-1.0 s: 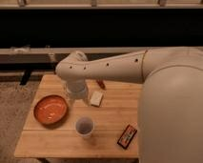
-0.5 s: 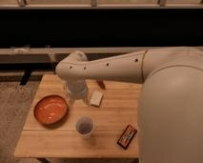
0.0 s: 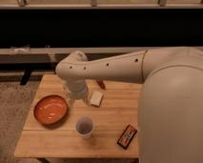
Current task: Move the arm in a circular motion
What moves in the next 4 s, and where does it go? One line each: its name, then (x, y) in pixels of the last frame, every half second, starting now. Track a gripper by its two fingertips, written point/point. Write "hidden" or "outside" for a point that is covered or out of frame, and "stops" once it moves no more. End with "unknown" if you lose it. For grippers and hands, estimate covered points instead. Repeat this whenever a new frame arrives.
robot's right gripper: (70, 108)/(90, 106) (70, 108)/(90, 106) (71, 108)/(90, 106) (79, 110)/(99, 108) (105, 105)/(125, 107) (115, 88)/(134, 90) (100, 82)/(118, 82) (78, 82)/(96, 80) (57, 93)/(75, 87)

